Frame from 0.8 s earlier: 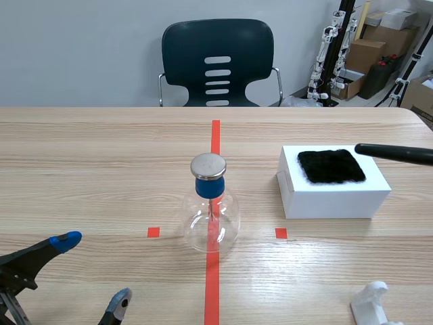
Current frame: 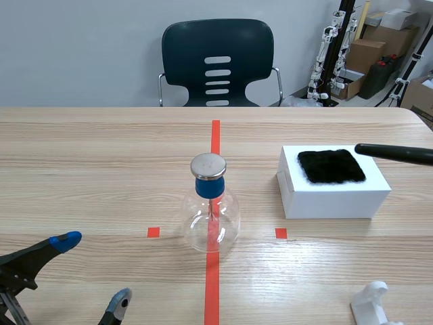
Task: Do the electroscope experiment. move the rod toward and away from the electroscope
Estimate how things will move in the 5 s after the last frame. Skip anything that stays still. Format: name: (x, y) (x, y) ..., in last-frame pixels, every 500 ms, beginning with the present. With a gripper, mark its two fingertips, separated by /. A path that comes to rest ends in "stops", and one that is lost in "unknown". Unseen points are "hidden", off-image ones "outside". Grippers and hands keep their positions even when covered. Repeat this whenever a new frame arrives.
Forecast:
black rod: (396, 154) (396, 154) (401, 146) (376, 102) (347, 82) (319, 101) (312, 114) (319, 103) (342, 81) (360, 83) (362, 113)
robot's right gripper: outside outside outside outside outside (395, 93)/(397, 84) (396, 101)/(397, 92) (396, 100)/(397, 91) outside outside outside

